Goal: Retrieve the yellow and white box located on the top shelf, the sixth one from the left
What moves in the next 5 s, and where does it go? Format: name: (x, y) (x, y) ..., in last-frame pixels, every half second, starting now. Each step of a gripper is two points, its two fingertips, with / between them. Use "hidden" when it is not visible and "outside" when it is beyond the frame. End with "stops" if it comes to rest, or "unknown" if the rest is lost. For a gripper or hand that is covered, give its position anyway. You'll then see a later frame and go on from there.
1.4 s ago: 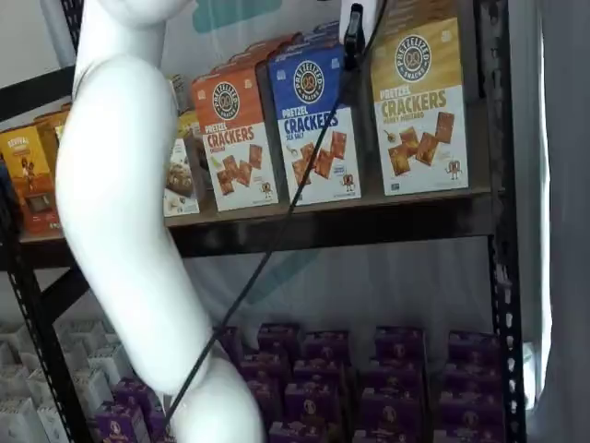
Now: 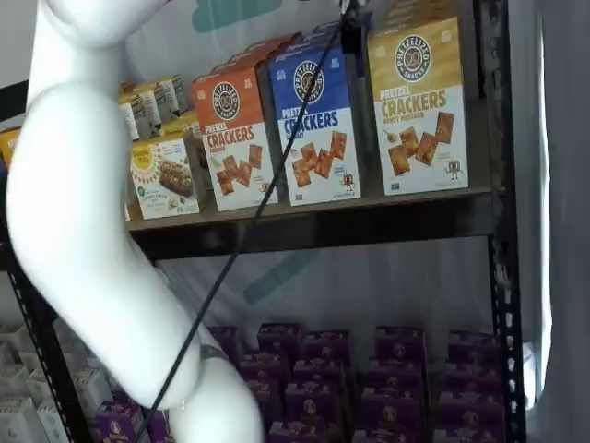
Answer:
gripper: (351, 53)/(359, 57) (381, 53)/(385, 55) (392, 60)/(395, 58) (396, 66)/(399, 62) (397, 65)/(400, 63) (397, 68)/(400, 66) (398, 70)/(401, 68) (398, 72)/(401, 70) stops

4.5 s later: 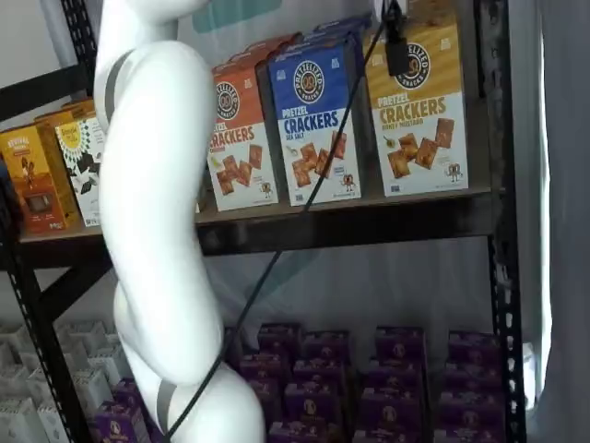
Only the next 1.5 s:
yellow and white cracker box: (419, 113) (417, 114) (401, 118) (386, 121)
gripper: (398, 75)/(401, 73) (396, 75)/(399, 73) (380, 80)/(383, 78) (363, 86)/(368, 83)

